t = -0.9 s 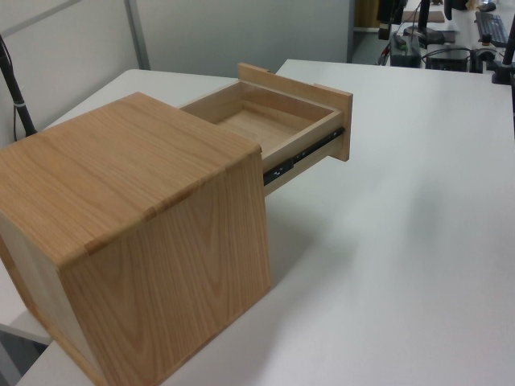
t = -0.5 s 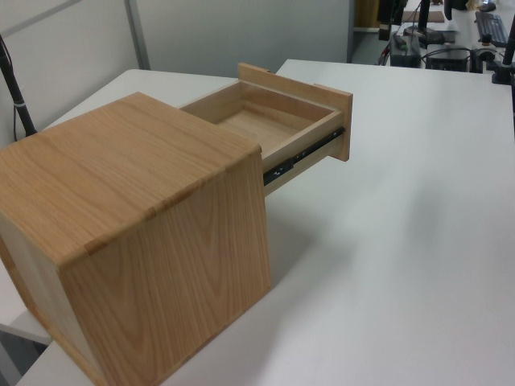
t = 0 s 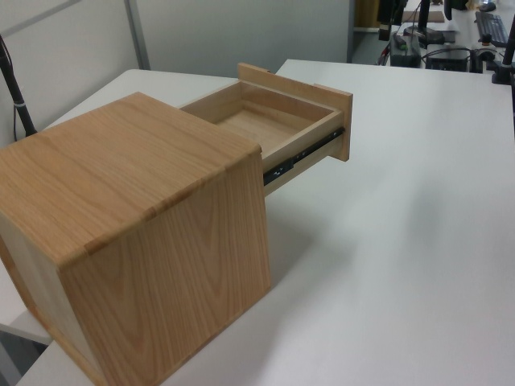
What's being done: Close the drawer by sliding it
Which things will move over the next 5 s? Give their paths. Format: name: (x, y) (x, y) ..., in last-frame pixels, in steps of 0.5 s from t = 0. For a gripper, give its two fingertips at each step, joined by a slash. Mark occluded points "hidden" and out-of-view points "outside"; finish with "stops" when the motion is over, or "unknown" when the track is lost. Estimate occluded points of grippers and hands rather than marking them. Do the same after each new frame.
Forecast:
wooden drawer: (259, 130) (259, 130) (259, 130) (259, 130) (259, 130) (257, 132) (241, 139) (219, 151) (197, 163) (174, 175) hidden
gripper: (396, 26)/(384, 40) (396, 27)/(385, 41) (382, 38)/(380, 55) (353, 68)/(346, 76) (312, 93)/(312, 93) (301, 100)/(301, 100) (292, 111)/(291, 111) (272, 123)/(272, 123) (252, 132)/(252, 132) (234, 141)/(234, 141) (218, 148)/(217, 148)

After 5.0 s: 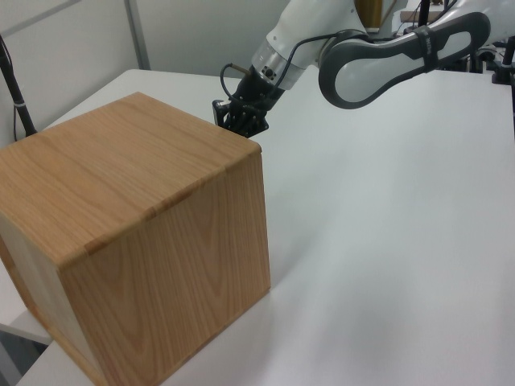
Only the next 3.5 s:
gripper: (217, 148)/(217, 148) (210, 149)/(210, 149) (218, 129)/(218, 129) (296, 99)/(295, 99) (359, 58)/(359, 58) (379, 57)/(379, 57) (383, 56)/(376, 64) (387, 48)/(374, 61)

